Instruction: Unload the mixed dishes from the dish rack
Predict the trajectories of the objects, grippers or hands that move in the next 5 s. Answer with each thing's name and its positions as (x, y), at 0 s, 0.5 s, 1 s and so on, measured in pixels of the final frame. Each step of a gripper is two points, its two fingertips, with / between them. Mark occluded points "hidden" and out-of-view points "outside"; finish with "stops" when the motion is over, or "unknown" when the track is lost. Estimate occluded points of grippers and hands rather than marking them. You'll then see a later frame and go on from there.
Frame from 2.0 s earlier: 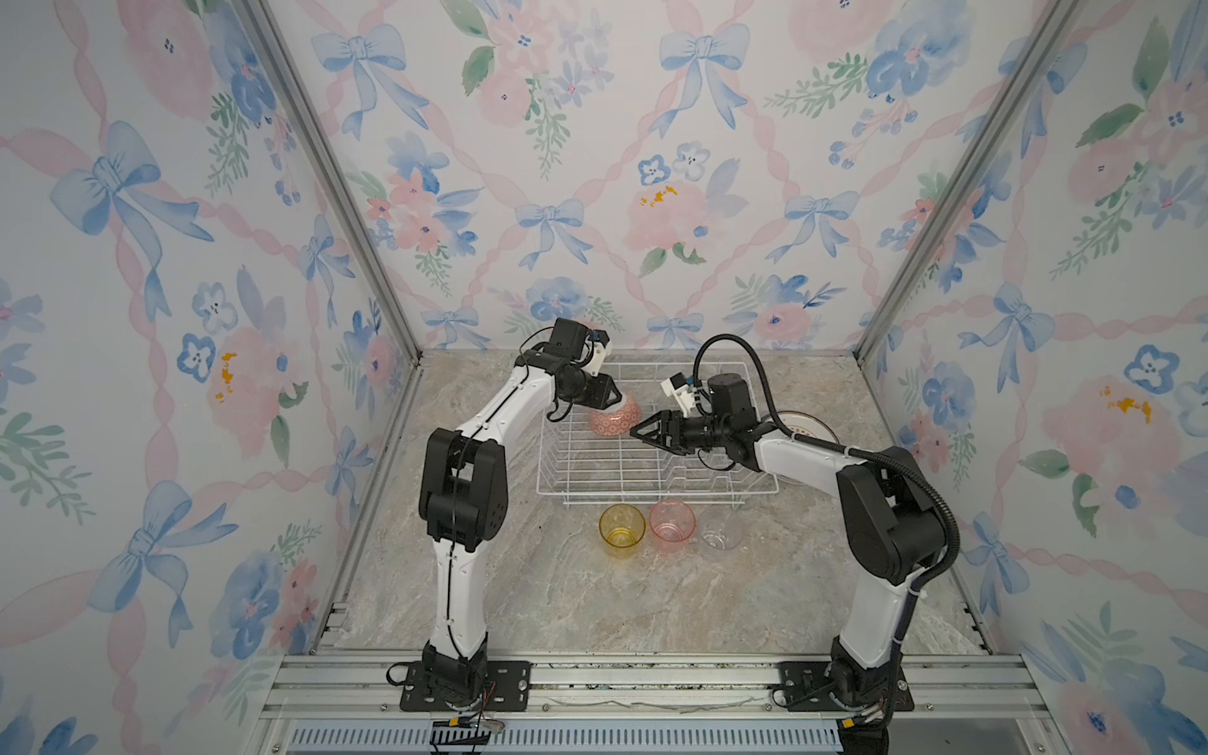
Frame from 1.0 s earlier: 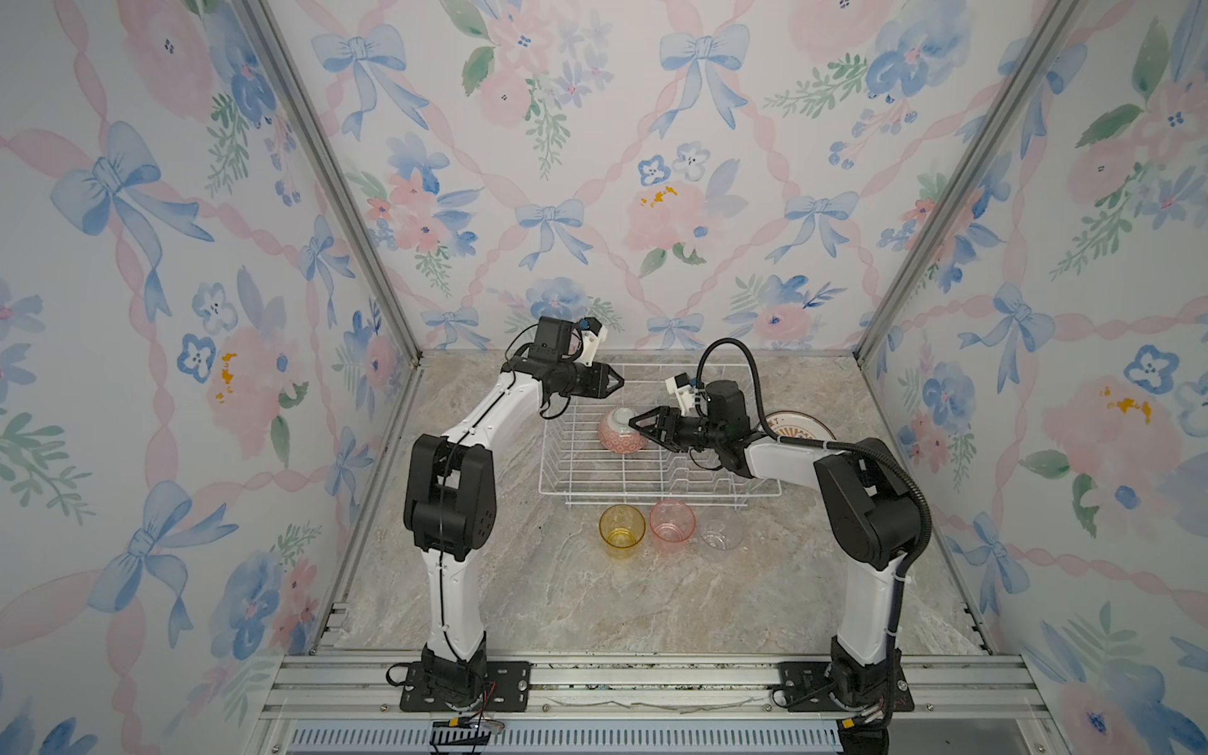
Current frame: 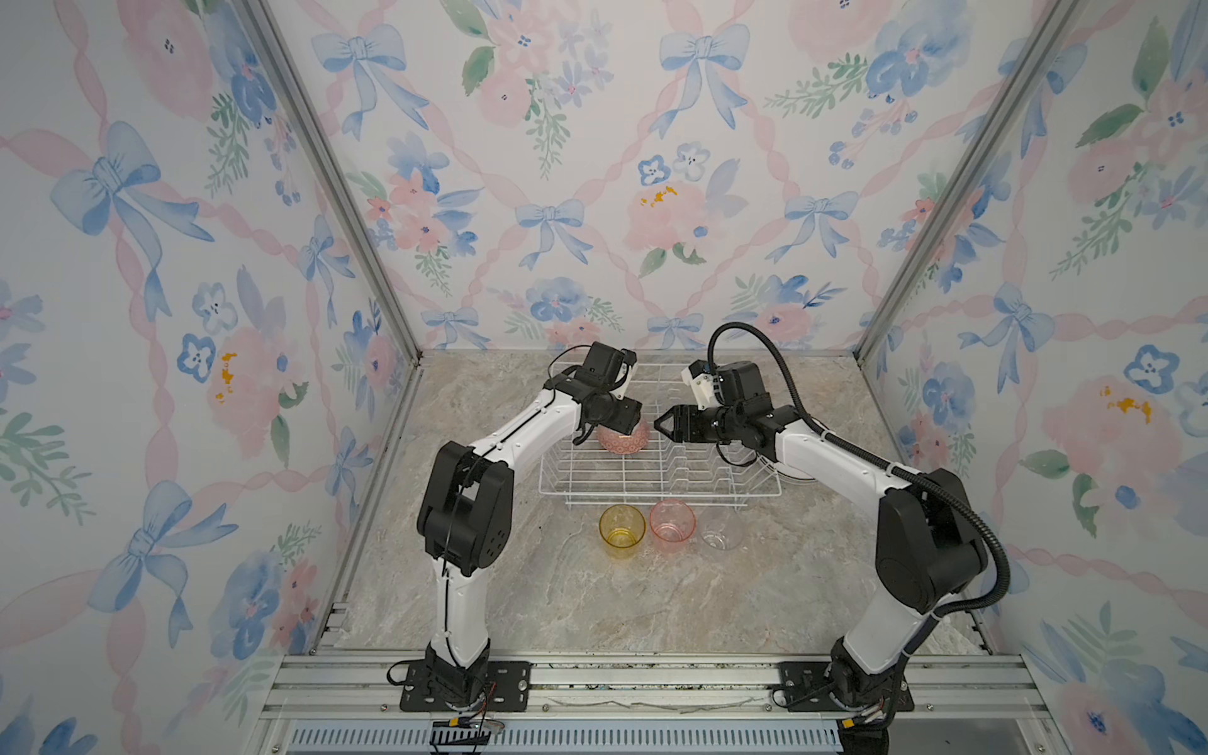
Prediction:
pink bowl with black-and-white patterned inside: (623, 432) (623, 432) (623, 432) (625, 432) (609, 453) (604, 457) stops
robot's left gripper: (608, 408)/(637, 419) (605, 411)/(643, 426) (609, 415)/(646, 429) (612, 411)/(645, 425) (604, 427)/(638, 442) (597, 415)/(629, 430) (582, 429)/(609, 441) (586, 438)/(619, 454) (591, 435)/(618, 448) (592, 437)/(613, 447) (586, 437)/(605, 444)
robot's right gripper: (656, 424)/(677, 424) (672, 412)/(692, 413) (676, 409)/(696, 411) (674, 412)/(692, 415) (673, 412)/(692, 416) (673, 415)/(692, 418) (669, 418)/(687, 421) (667, 420)/(685, 423) (667, 420)/(685, 423) (666, 422)/(684, 425) (644, 430)/(661, 431)

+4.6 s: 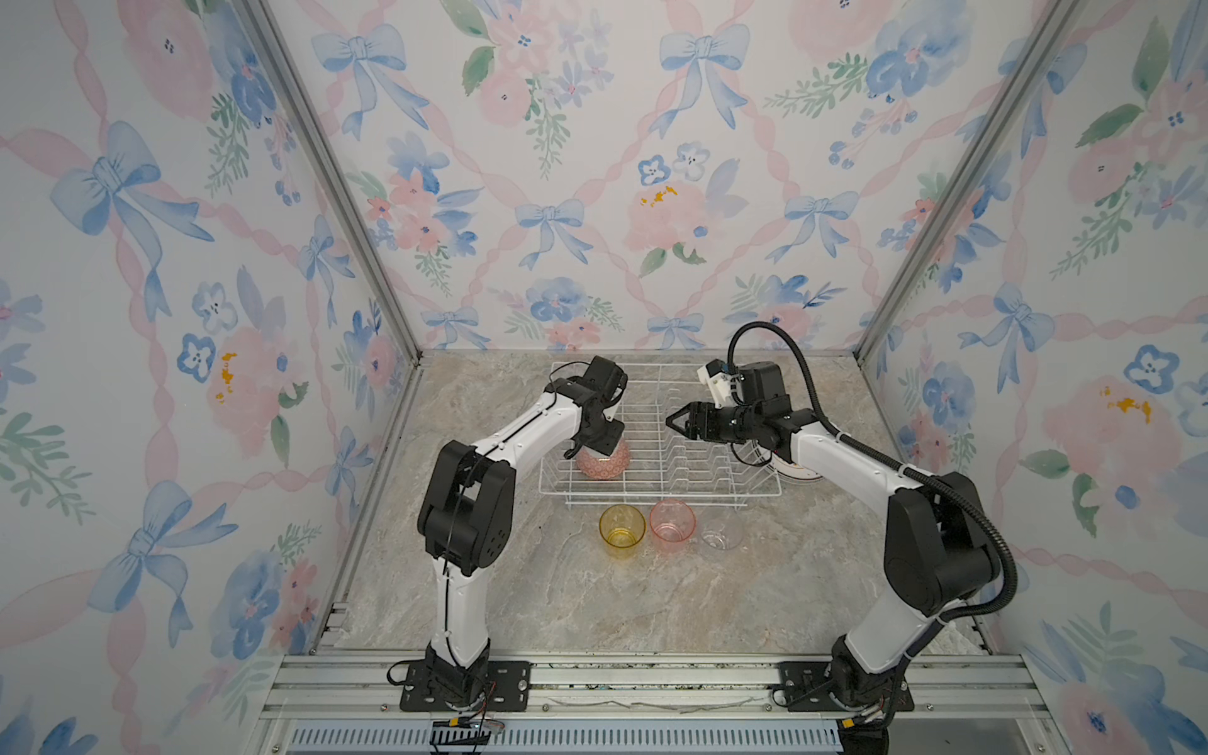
pink bowl with black-and-white patterned inside: (602, 457) (595, 457) (593, 453) (591, 445) (596, 441) (598, 436) (601, 427) (605, 421) (610, 417) (610, 418) (595, 441)
robot's left gripper: (593, 437)/(612, 446) (583, 438)/(601, 444) (579, 435)/(596, 439) (575, 429)/(591, 430) (580, 421)/(595, 422) (582, 420)/(596, 420) (583, 415)/(596, 415) (586, 411)/(599, 412) (581, 419)/(595, 419) (555, 394)/(577, 397) (512, 420)/(537, 420)
robot's right gripper: (666, 422)/(684, 425) (638, 435)/(655, 435) (621, 449)/(637, 452) (614, 455)/(630, 460) (601, 451)/(617, 457) (600, 439)/(611, 447) (604, 426)/(609, 431) (600, 415)/(601, 417) (599, 413)/(600, 414) (604, 422)/(605, 421) (597, 450)/(598, 448)

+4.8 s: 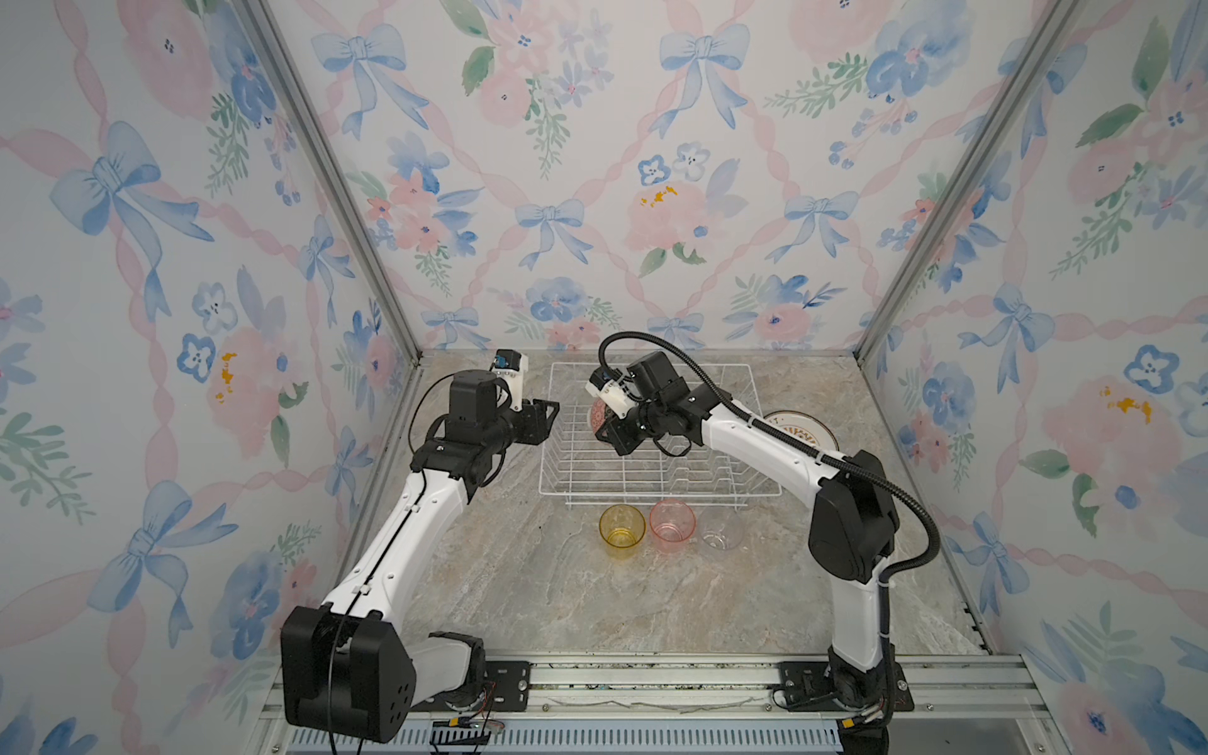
pink bowl with black-and-white patterned inside: (604, 417) (582, 477) (563, 530) (560, 554) (566, 551) (569, 542) (569, 538) (568, 535) (566, 532) hidden (566, 532)
robot's left gripper: (530, 406)/(555, 407) (488, 440)/(513, 435) (471, 437)/(494, 430) (478, 431)/(500, 425) (486, 429)/(506, 423) (493, 437)/(512, 431) (495, 439)/(513, 433) (495, 439)/(514, 433) (496, 440)/(514, 434) (500, 442)/(519, 436) (502, 433)/(527, 429)
robot's right gripper: (597, 436)/(598, 434) (587, 494)/(588, 491) (579, 573)/(578, 571) (578, 589)/(577, 587) (585, 582)/(584, 580) (586, 570)/(586, 568) (585, 564)/(583, 558) (582, 560)/(576, 544) (578, 561)/(570, 540) (576, 546)/(573, 519) (668, 446)/(691, 419)

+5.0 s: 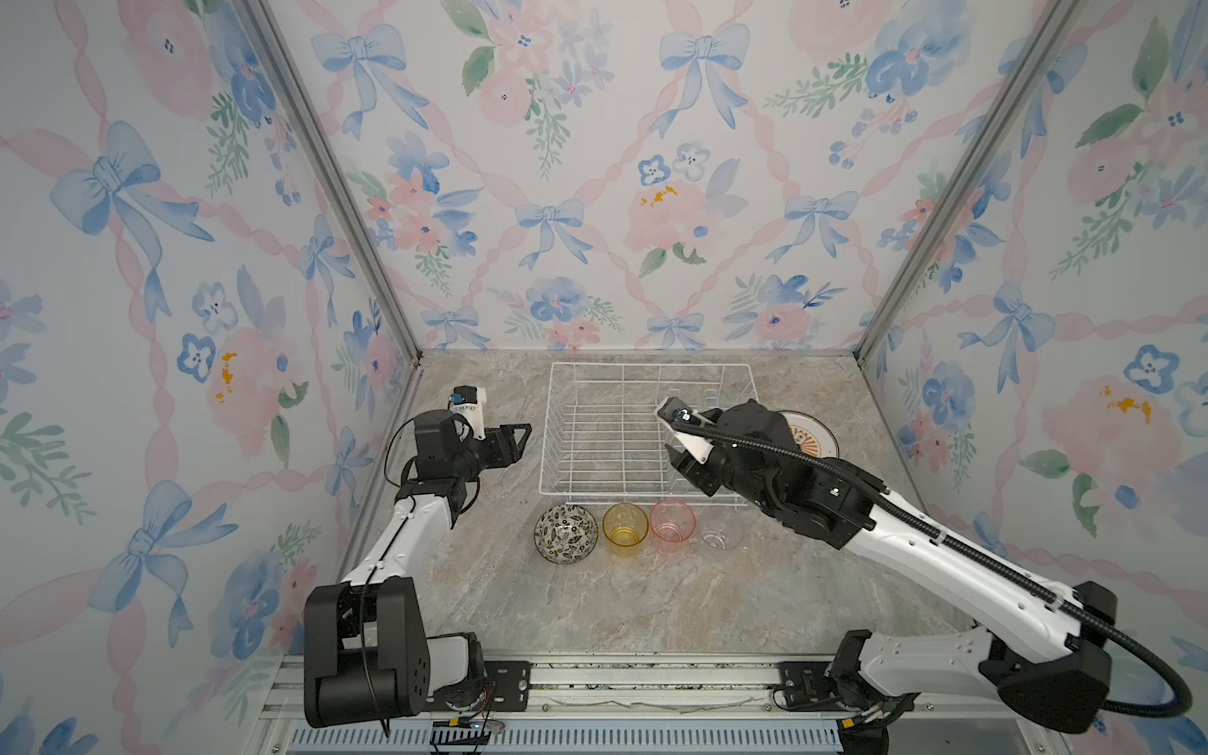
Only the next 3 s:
robot's left gripper: (502, 433)/(527, 429) (482, 432)/(523, 429) (478, 470)/(522, 471) (474, 469)/(519, 471) (476, 460)/(522, 464) stops
robot's right gripper: (668, 446)/(691, 418) (802, 414)/(847, 411) (811, 430)/(853, 437) (804, 450)/(849, 459) (789, 464)/(832, 469) stops

